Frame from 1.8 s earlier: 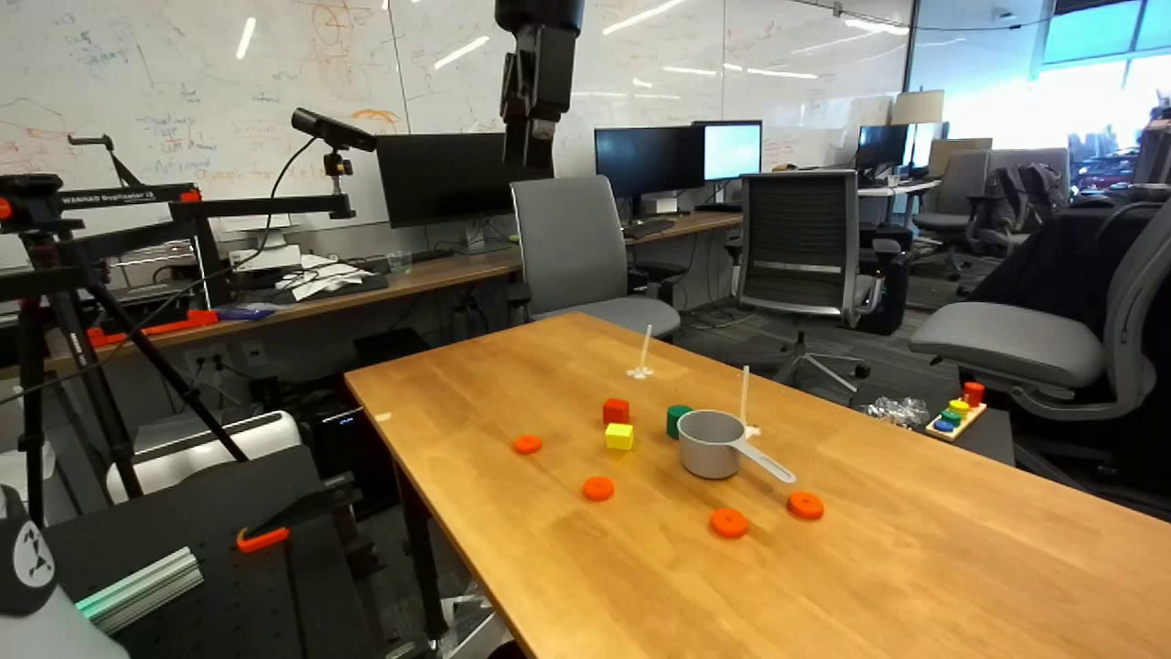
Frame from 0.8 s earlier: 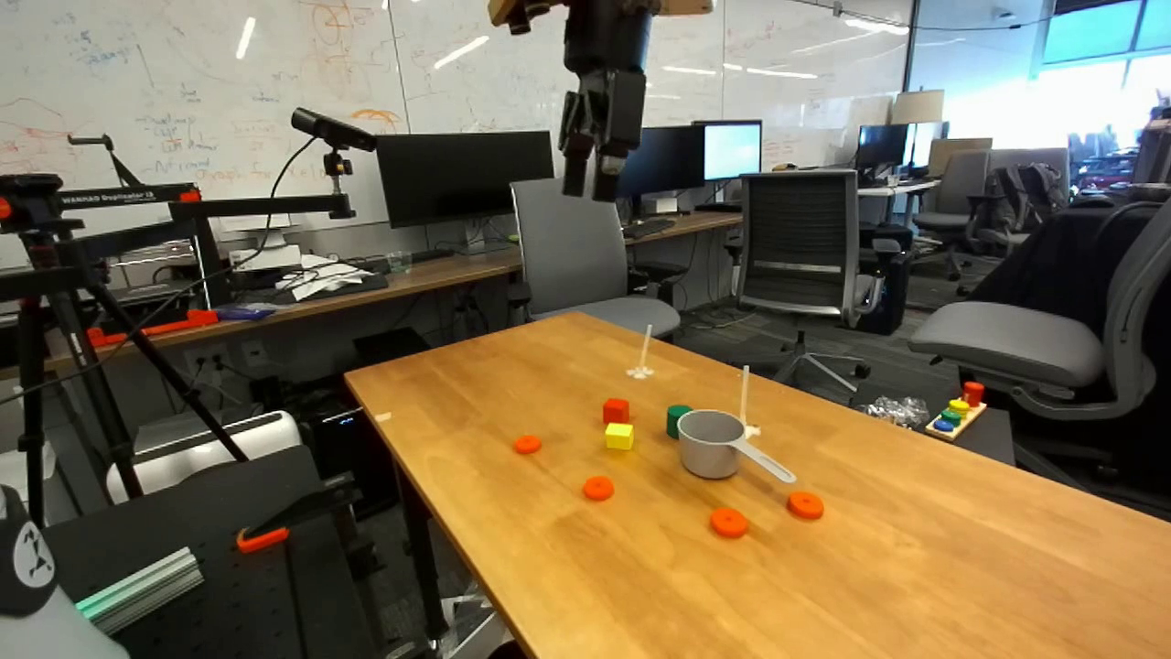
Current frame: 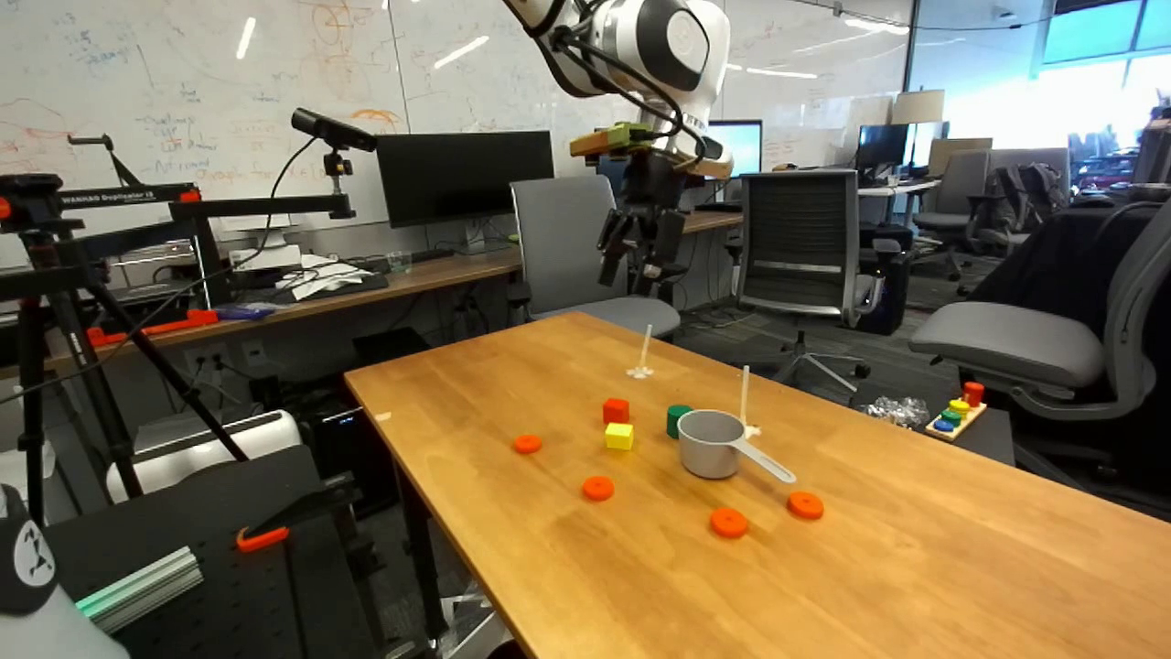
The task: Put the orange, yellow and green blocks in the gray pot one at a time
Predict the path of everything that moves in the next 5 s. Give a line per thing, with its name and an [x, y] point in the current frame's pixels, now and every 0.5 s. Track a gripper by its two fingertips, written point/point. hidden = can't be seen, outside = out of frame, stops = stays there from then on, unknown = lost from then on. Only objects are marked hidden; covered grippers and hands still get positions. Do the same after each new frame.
gripper: [641, 297]/[607, 288] [630, 317]/[594, 314] [635, 317]/[595, 314] [645, 329]/[606, 321] [623, 359]/[585, 346] [623, 366]/[586, 352] [625, 391]/[586, 377] [616, 401]/[575, 388] [632, 383]/[589, 376] [635, 383]/[594, 376] [642, 391]/[601, 384]

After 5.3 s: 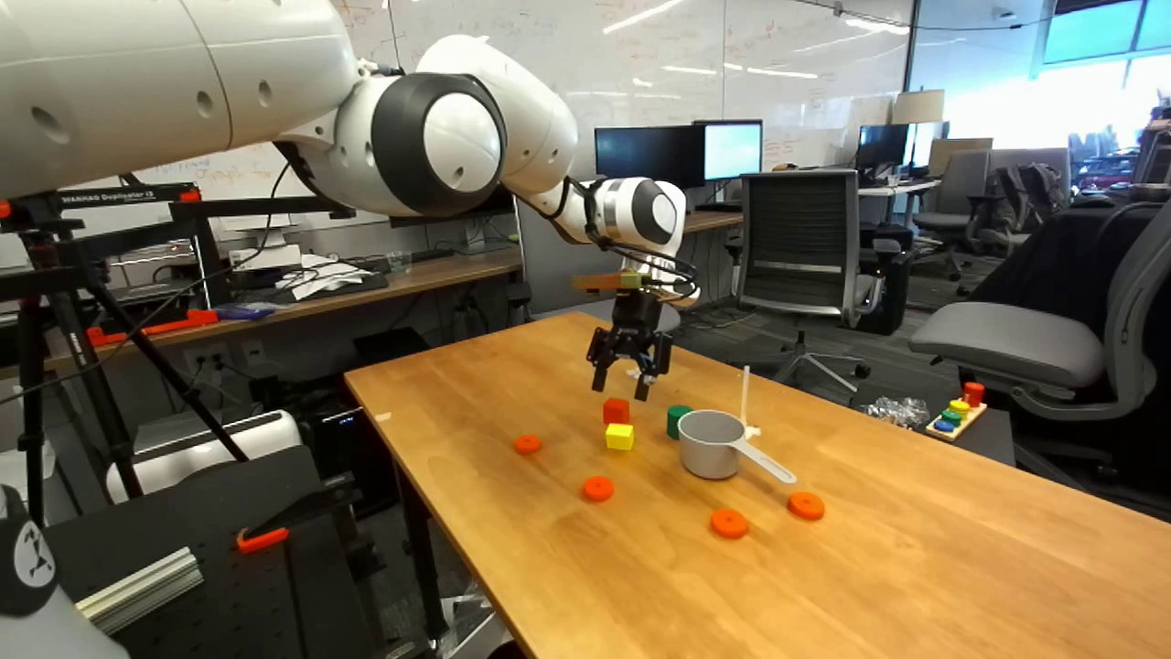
orange block: [617, 412] [617, 412] [617, 410] [624, 390] [647, 373] [675, 361] [688, 371] [686, 373] [681, 371] [676, 368] [670, 351]
gripper: [641, 400]/[600, 393] [633, 410]/[597, 403] [625, 417]/[609, 414] [630, 406]/[614, 403] [645, 354]/[631, 352] [678, 359]/[666, 356] [696, 380]/[687, 374] [673, 396]/[666, 391] [680, 394]/[674, 387] [678, 377]/[672, 368] [671, 361]/[664, 353]

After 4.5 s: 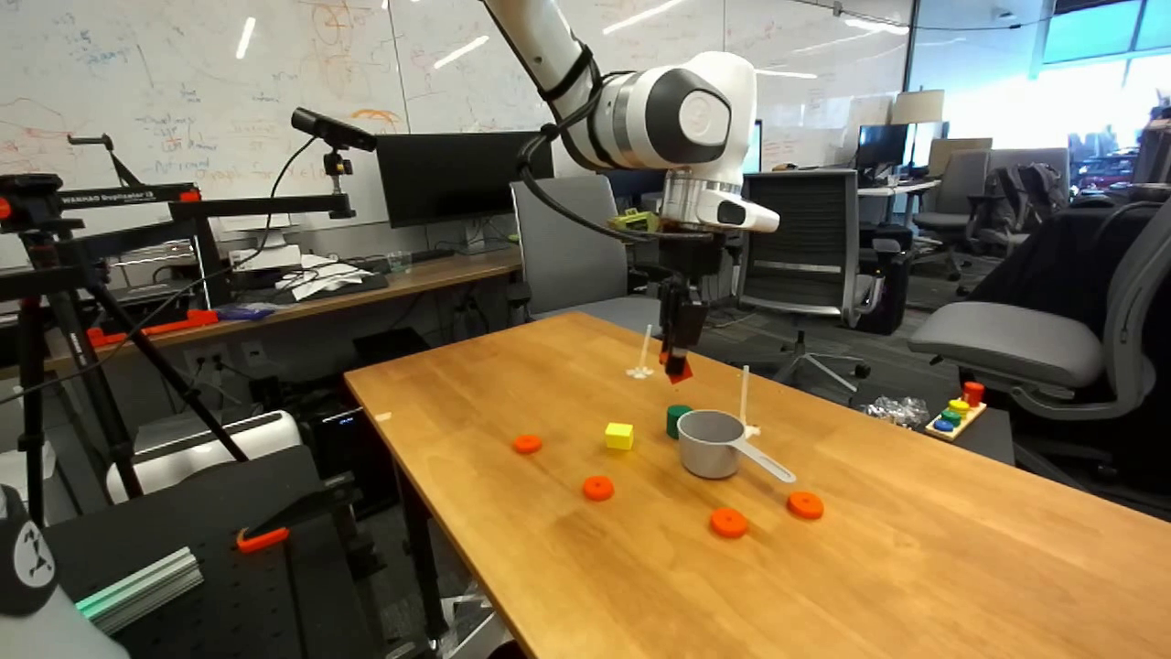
orange block: [675, 368] [671, 352] [694, 360] [698, 383] [708, 418] [715, 447] stops
gripper: [676, 375]/[670, 367] [672, 360]/[666, 352] [695, 368]/[689, 359] [695, 391]/[691, 381] [685, 401]/[685, 401] [650, 388]/[643, 375] [608, 384]/[589, 368] [618, 404]/[590, 389] [651, 385]/[629, 366] [654, 383]/[634, 363] [654, 402]/[641, 380]

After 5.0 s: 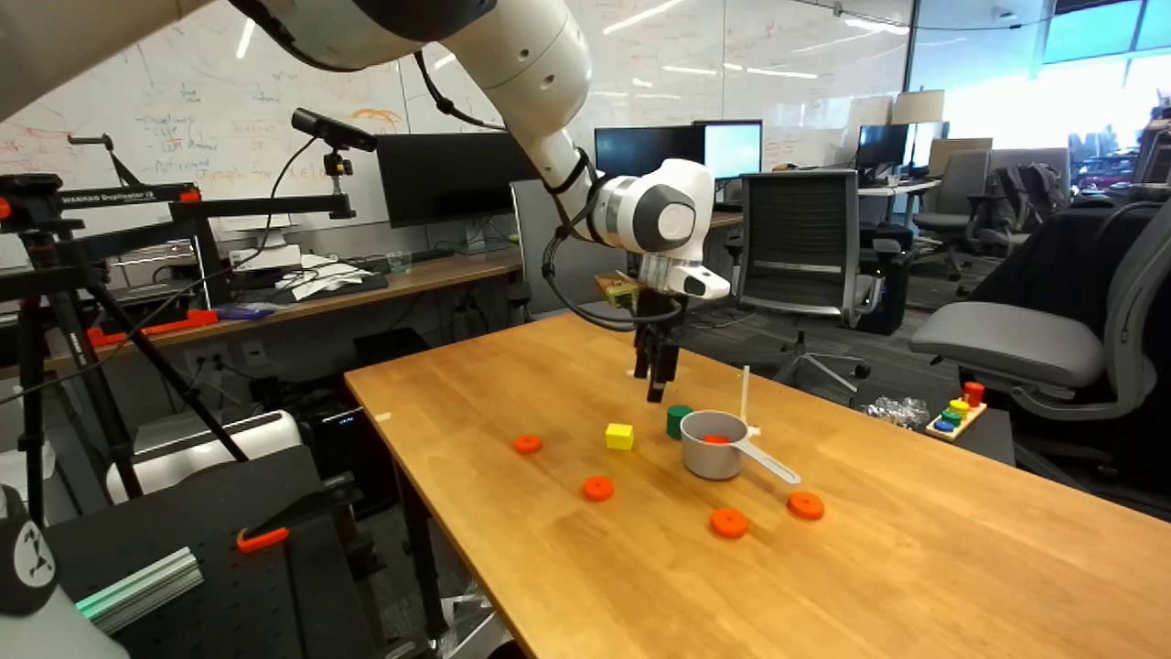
gripper: [654, 402]/[641, 380] [628, 394]/[624, 367] [589, 393]/[594, 362] [577, 390]/[591, 356] [597, 403]/[618, 366] [618, 402]/[636, 367] [599, 395]/[620, 366] [598, 408]/[629, 385] [609, 413]/[637, 390] [621, 425]/[642, 400] [631, 422]/[645, 397]

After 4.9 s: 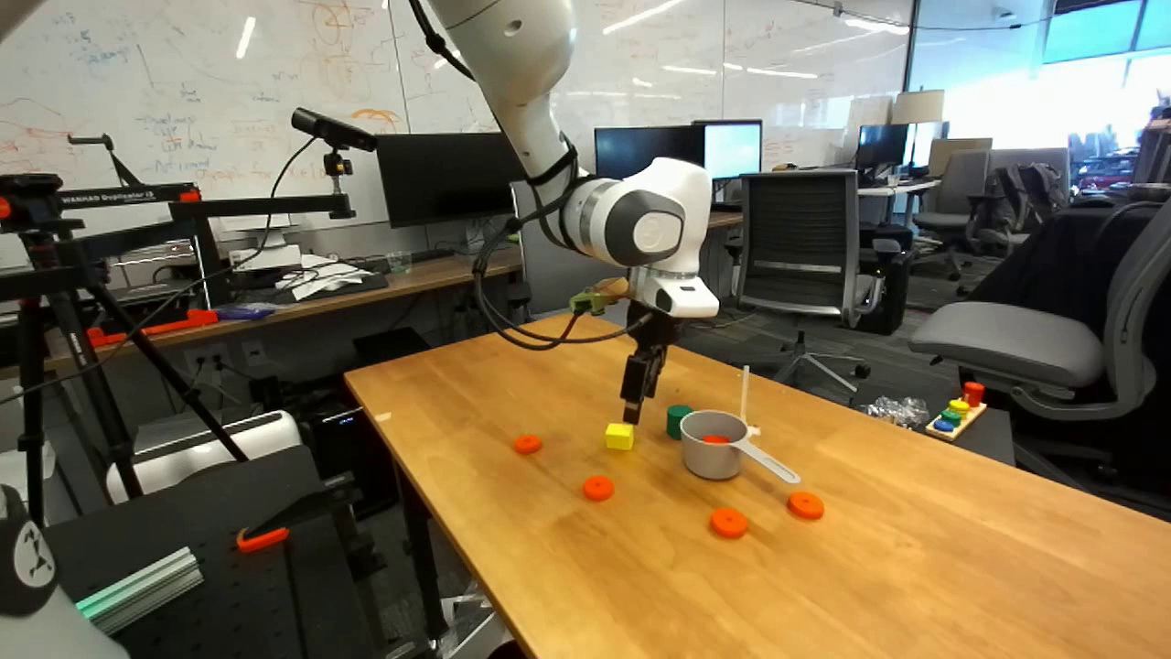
yellow block: [618, 436] [622, 438] [625, 439] [628, 441] [628, 441] [630, 441] [634, 434] [649, 399] [671, 368] [693, 379] [701, 400]
gripper: [632, 423]/[647, 399] [618, 425]/[631, 401] [623, 432]/[638, 409] [625, 433]/[642, 411] [620, 437]/[639, 414] [621, 450]/[639, 430] [628, 449]/[635, 441] [645, 416]/[652, 408] [666, 371]/[672, 362] [688, 390]/[697, 381] [694, 403]/[714, 383]

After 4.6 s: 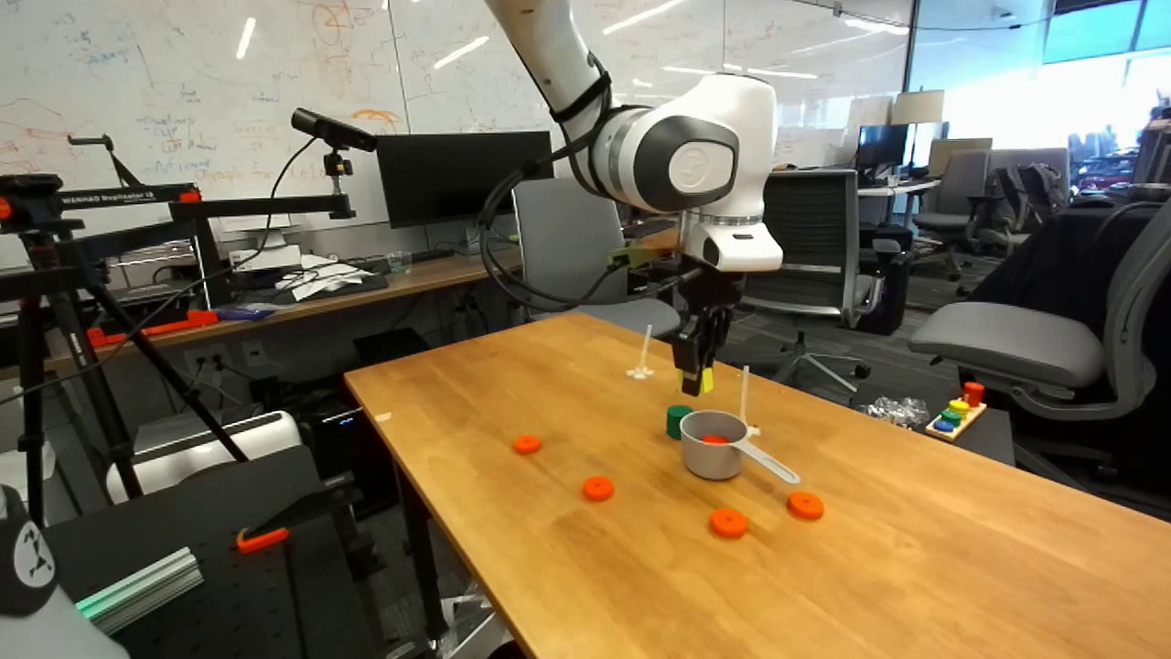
yellow block: [697, 381] [702, 404] [707, 428] [712, 450] stops
gripper: [692, 395]/[701, 385] [692, 403]/[715, 379] [673, 392]/[695, 366] [669, 394]/[686, 371] [682, 398]/[694, 375] [688, 407]/[698, 384] [684, 425]/[696, 401] [686, 427]/[696, 409] [694, 425]/[697, 421] [687, 425]/[693, 414] [680, 423]/[695, 399]

